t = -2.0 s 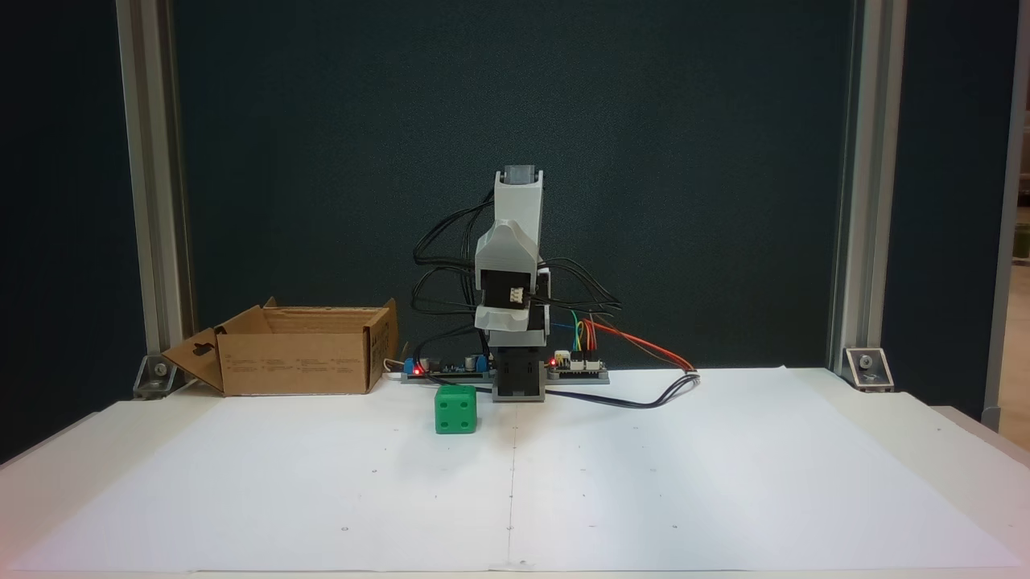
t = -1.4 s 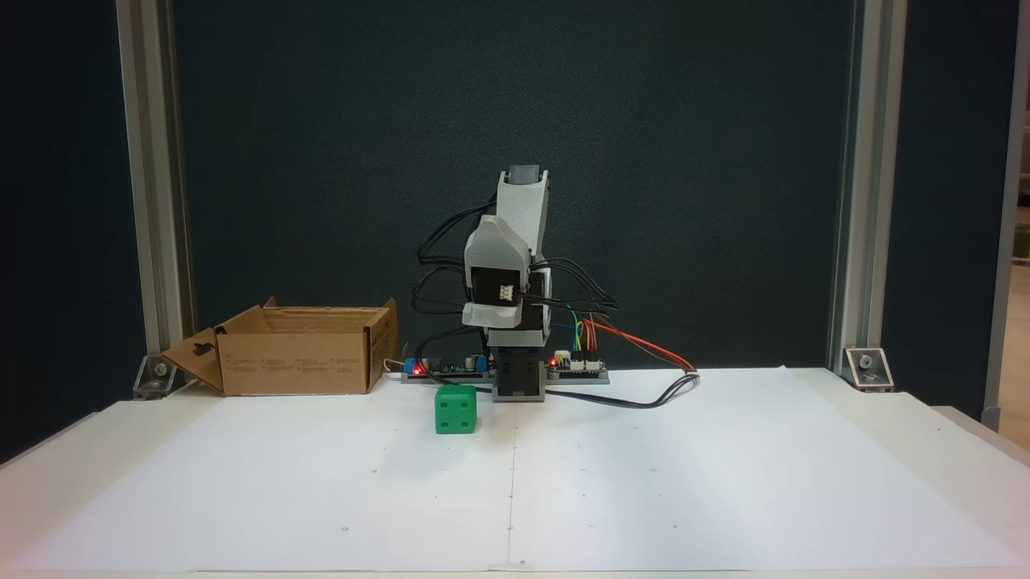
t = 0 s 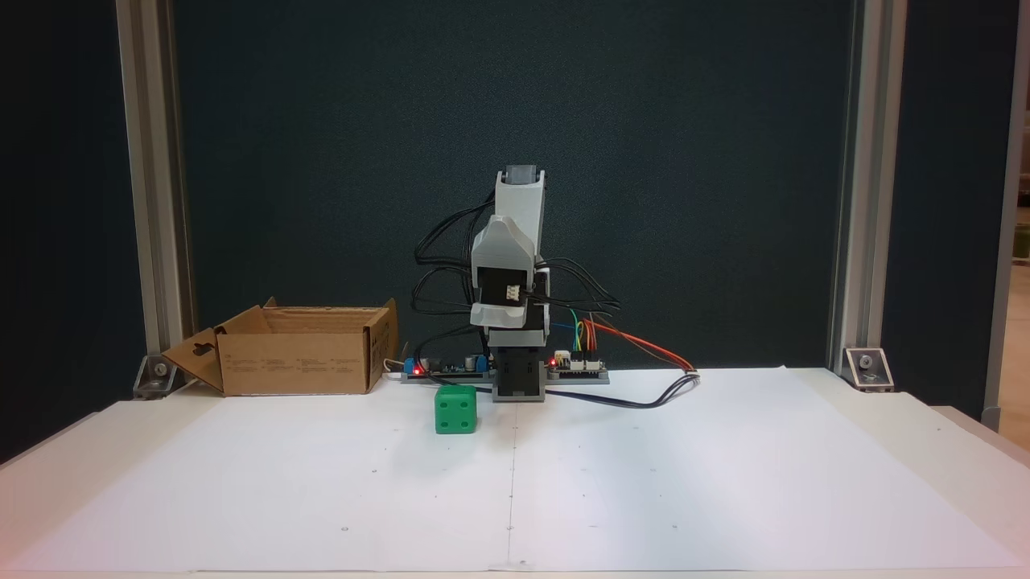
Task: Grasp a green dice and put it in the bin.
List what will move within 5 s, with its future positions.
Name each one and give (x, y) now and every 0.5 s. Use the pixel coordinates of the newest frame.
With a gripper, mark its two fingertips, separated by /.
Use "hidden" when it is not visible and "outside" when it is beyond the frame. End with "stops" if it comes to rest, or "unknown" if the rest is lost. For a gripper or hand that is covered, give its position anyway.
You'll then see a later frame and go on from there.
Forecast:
gripper: (508, 227)/(504, 295) (508, 242)/(504, 312) (493, 205)/(495, 274) (457, 293)/(482, 314) (407, 299)/(444, 294) (408, 303)/(431, 295) (448, 336)/(461, 317) (466, 350)/(471, 332) (461, 363)/(466, 347) (460, 387)/(465, 370) (461, 408)/(466, 386)

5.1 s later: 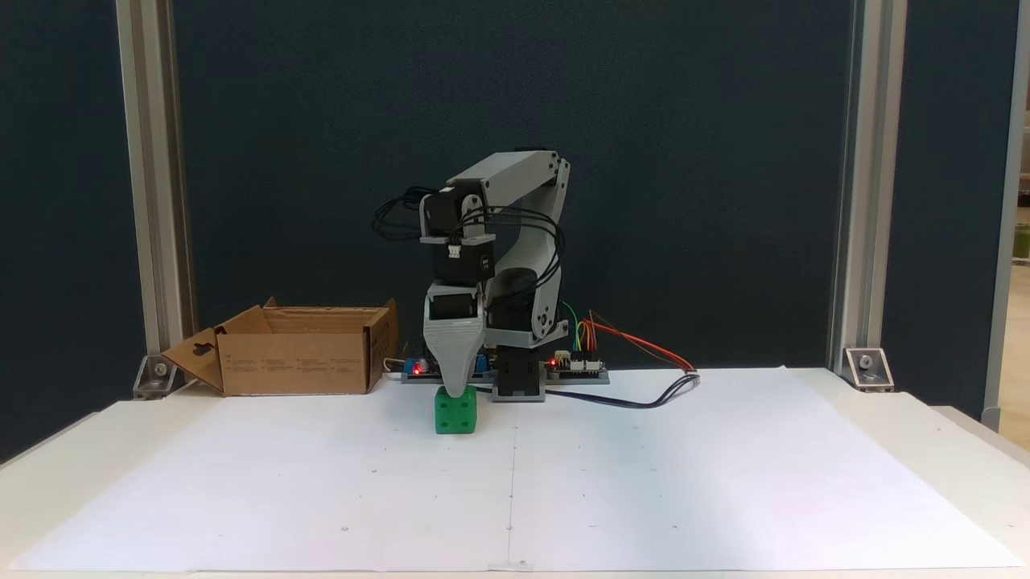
green dice: (455, 409) (455, 409) (455, 409) (455, 409) (455, 409) (456, 408) (437, 394) (387, 363) (337, 332) (307, 314) hidden
gripper: (461, 411)/(466, 388) (456, 429)/(463, 407) (452, 432)/(459, 411) (456, 436)/(462, 415) (454, 439)/(460, 419) (456, 435)/(459, 425) (425, 354)/(435, 351) (355, 267)/(379, 272) (286, 296)/(312, 301) (270, 311)/(297, 317) (226, 225)/(277, 254)

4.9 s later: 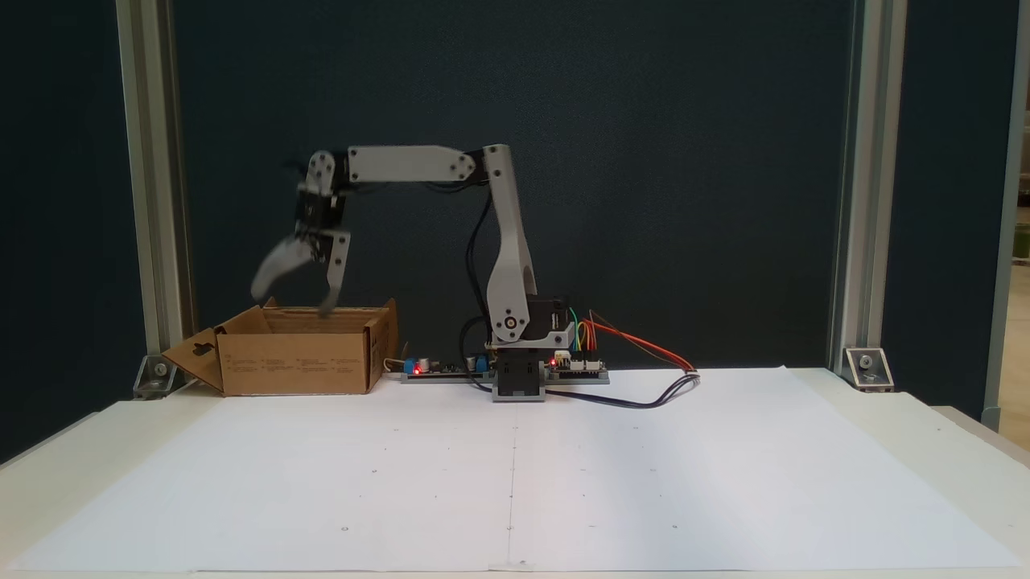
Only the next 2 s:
gripper: (233, 265)/(285, 284) (324, 222)/(371, 262) (507, 221)/(515, 280) (506, 222)/(514, 292) (509, 253)/(516, 322)

